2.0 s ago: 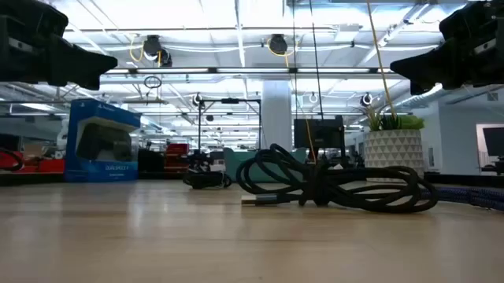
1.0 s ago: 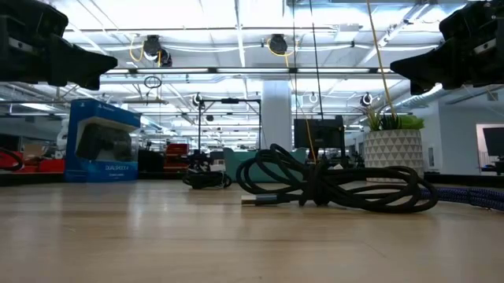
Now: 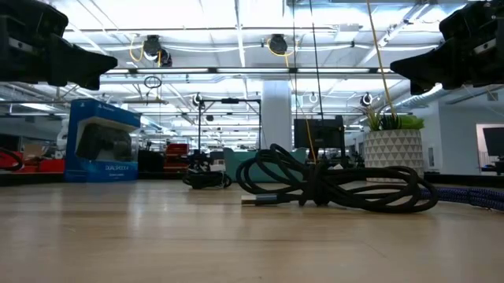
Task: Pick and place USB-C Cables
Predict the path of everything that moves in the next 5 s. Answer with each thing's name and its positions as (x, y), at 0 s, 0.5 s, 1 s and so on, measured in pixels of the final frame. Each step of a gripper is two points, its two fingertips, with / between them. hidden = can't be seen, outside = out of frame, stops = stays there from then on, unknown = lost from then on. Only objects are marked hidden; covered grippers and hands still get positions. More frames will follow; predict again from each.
robot's left gripper: (116, 62)/(115, 61) (116, 62)/(114, 61) (116, 62)/(115, 61) (116, 62)/(114, 61) (116, 62)/(114, 61) (116, 62)/(115, 61) (111, 18)/(110, 17) outside outside outside outside
robot's right gripper: (392, 77)/(392, 77) (392, 77)/(392, 77) (393, 67)/(393, 67) (393, 18)/(393, 18) outside outside outside outside outside outside outside

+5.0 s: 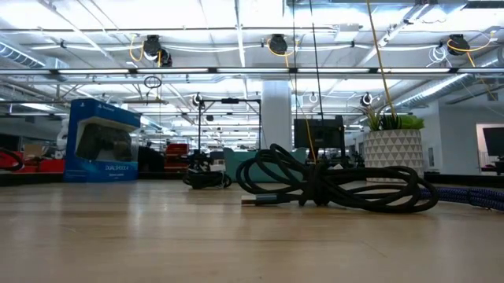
blue braided cable: (472, 197) (472, 197) (472, 197) (472, 197) (472, 197) (472, 197) (472, 197) (472, 197) (472, 197) (472, 198) (462, 193)
robot's right gripper: outside outside (399, 12)/(399, 12) (410, 9)/(410, 9) (429, 16)/(429, 16) (447, 35)/(447, 35) (443, 85)/(435, 85) (469, 126)/(430, 125) (468, 176)/(429, 172) (474, 199)/(437, 194) (452, 200)/(450, 200)

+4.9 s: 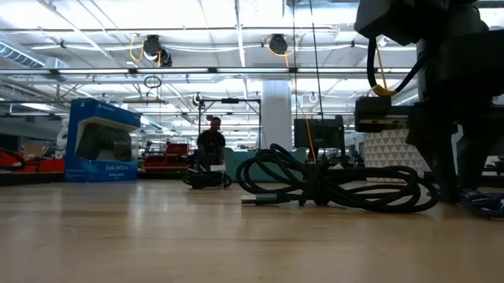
blue braided cable: (470, 201) (429, 160) (387, 119) (349, 90) (326, 95) (308, 93) (300, 92) (296, 89) (291, 92) (280, 119) (268, 147)
robot's left gripper: outside outside outside outside outside outside (182, 16)/(181, 15) (199, 32)/(198, 31) (206, 36)/(206, 35) stops
robot's right gripper: (454, 200)/(449, 199) (441, 179)/(440, 179) (419, 92)/(417, 92) (358, 98)/(358, 98) (330, 100)/(330, 100) (309, 91)/(309, 92) (310, 103)/(310, 104) (300, 83)/(300, 83) (290, 94)/(291, 95) (272, 133)/(273, 133) (271, 153)/(271, 153)

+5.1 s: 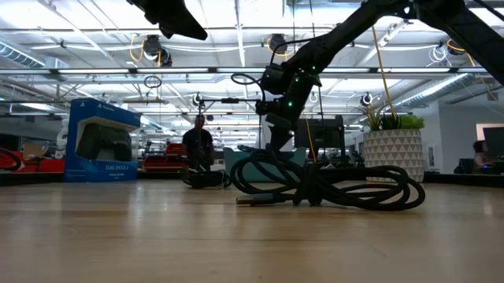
robot's left gripper: (206, 37)/(206, 36) (206, 37)/(206, 36) (206, 37)/(206, 36) (208, 34)/(208, 33) (207, 30)/(207, 29) (204, 18)/(203, 17) outside outside outside (164, 29)/(163, 28) (173, 71)/(173, 71)
robot's right gripper: (271, 154)/(271, 154) (271, 170)/(271, 170) (270, 170)/(271, 170) (267, 143)/(270, 142) (293, 68)/(296, 71) (347, 41)/(345, 47) (359, 29)/(357, 30) (358, 26)/(358, 26) (357, 25)/(357, 25) (357, 25)/(357, 25) (352, 19)/(352, 19)

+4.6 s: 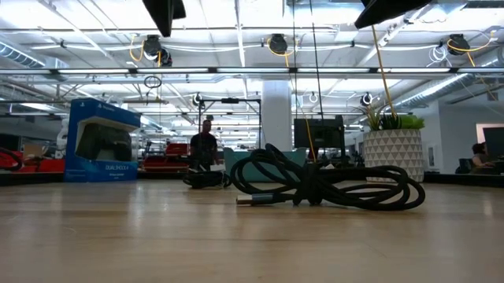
small coiled black cable: (207, 180) (207, 180) (207, 180) (207, 180) (207, 180) (207, 180) (207, 180) (207, 172) (206, 151) (205, 130) (192, 102)
robot's left gripper: (166, 38)/(166, 37) (178, 78)/(178, 77) (194, 94)/(194, 94) (197, 132)/(193, 132) (205, 161)/(190, 164) (205, 175)/(190, 180) (205, 178)/(191, 183) (203, 183)/(192, 187) (197, 186)/(194, 186) (198, 146)/(196, 146) (202, 88)/(201, 87)

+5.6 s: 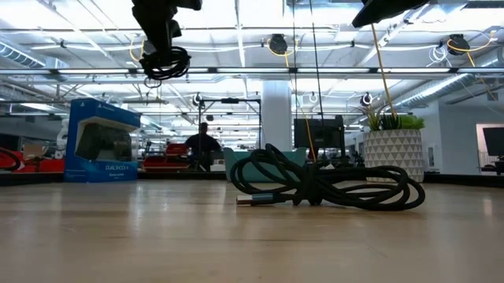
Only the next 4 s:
small coiled black cable: (165, 64) (189, 59) (215, 59) (240, 80) (246, 130) (249, 154) hidden hidden hidden
robot's left gripper: (168, 61)/(167, 60) (184, 56)/(183, 55) (219, 53)/(219, 52) (250, 74)/(250, 74) (259, 125)/(260, 126) (254, 155)/(255, 155) (256, 154)/(257, 155) (255, 154)/(257, 156) (251, 113)/(253, 112)
robot's right gripper: (354, 23)/(354, 23) (354, 23)/(354, 23) (350, 17)/(350, 17) stops

